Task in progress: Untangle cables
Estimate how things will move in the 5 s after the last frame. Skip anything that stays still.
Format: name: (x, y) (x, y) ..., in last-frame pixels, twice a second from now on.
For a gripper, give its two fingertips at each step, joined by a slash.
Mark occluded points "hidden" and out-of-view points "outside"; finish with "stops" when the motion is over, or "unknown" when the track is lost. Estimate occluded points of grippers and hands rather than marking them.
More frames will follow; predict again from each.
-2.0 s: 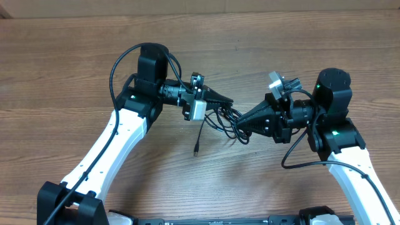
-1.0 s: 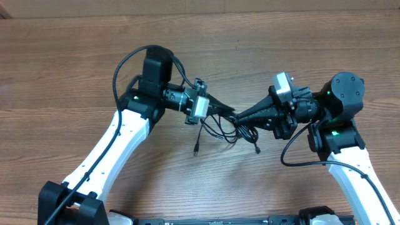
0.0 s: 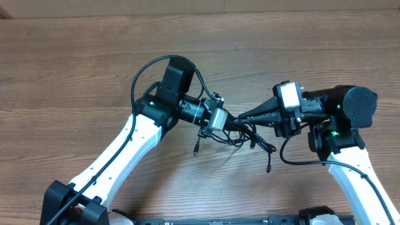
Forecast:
tangled black cables: (240, 137) (239, 139) (238, 141) (237, 138) (233, 130) (230, 126) (227, 124) (226, 122) stops
robot's left gripper: (247, 130)/(246, 130) (244, 135)/(244, 135) (243, 137)/(243, 137) (244, 133)/(244, 133) (243, 120)/(243, 120) (227, 101)/(227, 101) (230, 105)/(230, 105) (231, 103)/(231, 103) (231, 100)/(231, 101) stops
robot's right gripper: (240, 116)/(240, 116) (241, 116)/(241, 116) (248, 101)/(248, 101) (259, 111)/(259, 85) (258, 110)/(256, 87) (257, 108)/(254, 90) (247, 114)/(244, 99) (246, 113)/(244, 102) (241, 112)/(240, 109) (242, 114)/(240, 107) (241, 112)/(240, 112)

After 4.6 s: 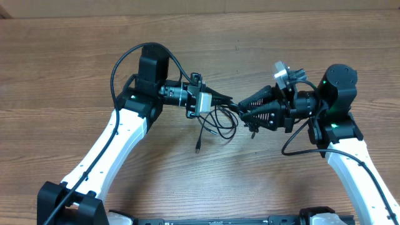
tangled black cables: (225, 120) (225, 120) (226, 119) (232, 120) (242, 126) (244, 128) (247, 127) (245, 129) (243, 130) (241, 121) (238, 114)
robot's left gripper: (231, 100)/(231, 100) (231, 98)/(231, 99) (231, 99)/(231, 99) (236, 108)/(236, 108) (250, 121)/(250, 122) (249, 127)/(249, 127) (248, 128)/(247, 128) (249, 129)/(249, 130) (247, 121)/(247, 121) (245, 102)/(245, 102) (247, 94)/(247, 95)
robot's right gripper: (242, 117)/(239, 106) (240, 112)/(240, 112) (241, 109)/(241, 109) (243, 105)/(243, 105) (244, 103)/(244, 103) (246, 100)/(246, 100) (265, 84)/(265, 84) (270, 90)/(274, 67) (269, 103)/(269, 76) (268, 101)/(266, 82) (267, 100)/(264, 85)

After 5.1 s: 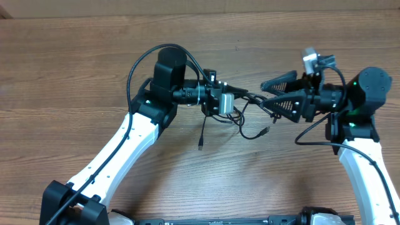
tangled black cables: (238, 112) (232, 111) (227, 110) (227, 110) (229, 111) (234, 115) (240, 122) (243, 124) (238, 119) (233, 114) (231, 110)
robot's left gripper: (246, 92)/(246, 93) (235, 87)/(235, 87) (232, 87)/(232, 88) (232, 88)/(232, 88) (232, 91)/(232, 92) (241, 106)/(241, 106) (250, 118)/(250, 118) (247, 113)/(247, 113) (238, 100)/(238, 100) (239, 93)/(239, 94) (236, 87)/(236, 87)
robot's right gripper: (264, 101)/(262, 86) (253, 105)/(251, 96) (251, 103)/(251, 99) (245, 106)/(245, 106) (245, 104)/(245, 104) (247, 91)/(247, 91) (249, 85)/(249, 85) (258, 82)/(260, 70) (261, 91)/(261, 77) (259, 99)/(257, 88) (258, 98)/(257, 91)

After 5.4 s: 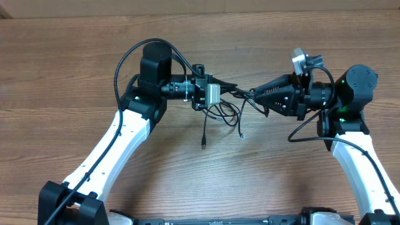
tangled black cables: (231, 109) (231, 109) (234, 111) (238, 114) (242, 117) (243, 117) (244, 121) (240, 119) (222, 111) (220, 100) (214, 93)
robot's left gripper: (236, 87)/(236, 87) (237, 89)/(237, 89) (237, 89)/(237, 90) (242, 101)/(242, 101) (249, 109)/(249, 109) (250, 110)/(250, 110) (252, 119)/(252, 120) (243, 118)/(243, 118) (221, 87)/(221, 87) (218, 74)/(218, 74) (209, 65)/(209, 66)
robot's right gripper: (256, 97)/(255, 92) (249, 99)/(249, 97) (249, 97)/(249, 97) (251, 90)/(251, 90) (247, 88)/(247, 88) (243, 86)/(243, 86) (245, 79)/(245, 79) (258, 73)/(258, 73) (254, 85)/(254, 85) (252, 101)/(250, 93) (253, 108)/(248, 94)

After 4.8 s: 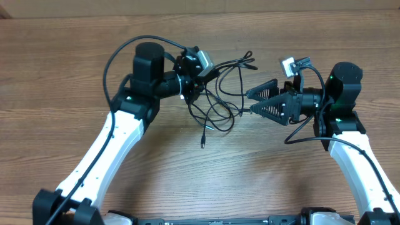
tangled black cables: (221, 96) (203, 87) (172, 78) (130, 74) (129, 84) (155, 103) (166, 110) (170, 106) (173, 104) stops
robot's left gripper: (217, 72)/(217, 72) (194, 58)/(194, 58) (146, 45)/(146, 45) (92, 44)/(92, 44) (108, 39)/(108, 39) (169, 61)/(193, 81) (185, 64)/(208, 85) (154, 56)/(183, 69) (157, 83)/(180, 102) (173, 99)/(189, 119) (169, 91)/(184, 113)
robot's right gripper: (253, 108)/(248, 93) (251, 109)/(247, 98) (248, 106)/(249, 98) (247, 104)/(250, 96) (247, 104)/(250, 96) (247, 103)/(251, 96) (247, 103)/(251, 96) (243, 100)/(251, 99) (233, 102)/(246, 101) stops

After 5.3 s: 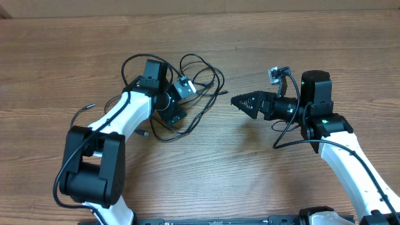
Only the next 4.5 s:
tangled black cables: (173, 104) (173, 104) (173, 103) (171, 102) (170, 98) (169, 97) (170, 98) (174, 100) (178, 101) (181, 101)
robot's left gripper: (169, 92)/(182, 115) (172, 99)/(180, 113) (174, 108)/(174, 108) (162, 59)/(162, 59) (137, 19)/(137, 19) outside (141, 12)/(141, 13) (187, 42)/(187, 42) (221, 50)/(221, 51) (236, 53)/(236, 53)
robot's right gripper: (234, 101)/(247, 101) (234, 101)/(247, 101) (234, 102)/(247, 103) (234, 102)/(247, 102) (234, 100)/(248, 98) (234, 100)/(248, 96) (233, 94)/(242, 62) (235, 84)/(249, 49) (234, 79)/(251, 47) (227, 83)/(243, 51)

